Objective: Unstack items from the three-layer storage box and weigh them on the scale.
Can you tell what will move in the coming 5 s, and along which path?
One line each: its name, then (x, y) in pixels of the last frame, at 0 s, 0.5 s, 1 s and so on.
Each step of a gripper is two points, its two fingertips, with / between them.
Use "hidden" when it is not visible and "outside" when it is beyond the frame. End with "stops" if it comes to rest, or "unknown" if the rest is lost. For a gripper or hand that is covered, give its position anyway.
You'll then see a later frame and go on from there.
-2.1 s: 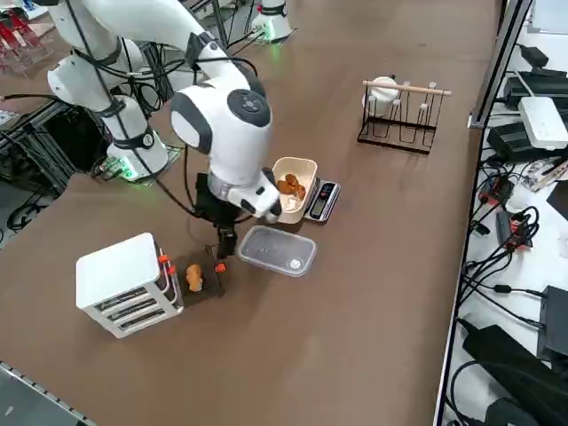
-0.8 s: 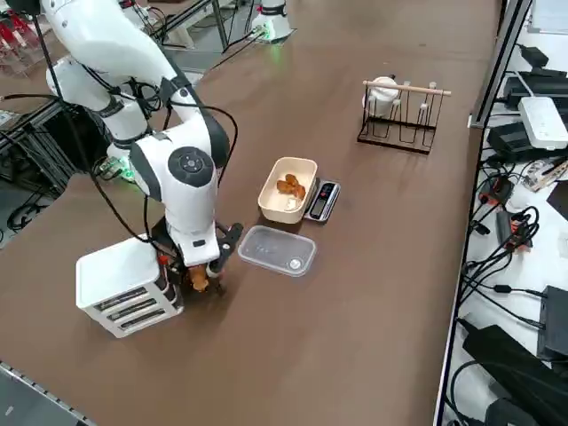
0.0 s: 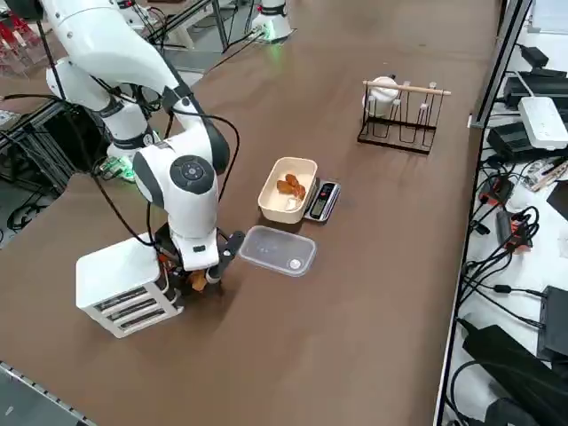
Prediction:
orange toy fried chicken piece: (198, 278) (201, 277) (208, 268) (226, 236) (243, 203) (279, 181) (298, 172) (300, 175) stops
gripper: (183, 287)/(201, 263) (189, 287)/(204, 266) (194, 282)/(205, 266) (188, 259)/(200, 244) (233, 206)/(244, 190) (281, 171)/(293, 156) (278, 175)/(298, 149) (261, 193)/(269, 180) (237, 228)/(237, 228) (231, 254)/(231, 254) (226, 255)/(226, 254)

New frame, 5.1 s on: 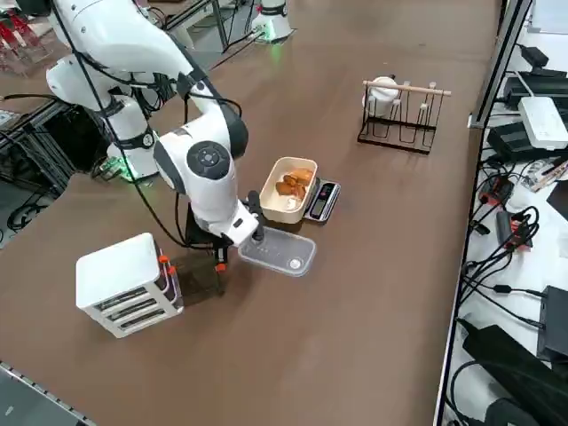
dark translucent drawer with red handle: (197, 275) (179, 281) (164, 286) (162, 287) stops
gripper: (222, 256)/(222, 256) (201, 268)/(201, 268) (185, 274)/(185, 273) (181, 275)/(181, 274) (180, 273)/(181, 273) (180, 273)/(180, 272) (182, 258)/(182, 258) (215, 220)/(216, 218) (249, 184)/(260, 165) (277, 127)/(296, 103) (279, 81)/(300, 61)

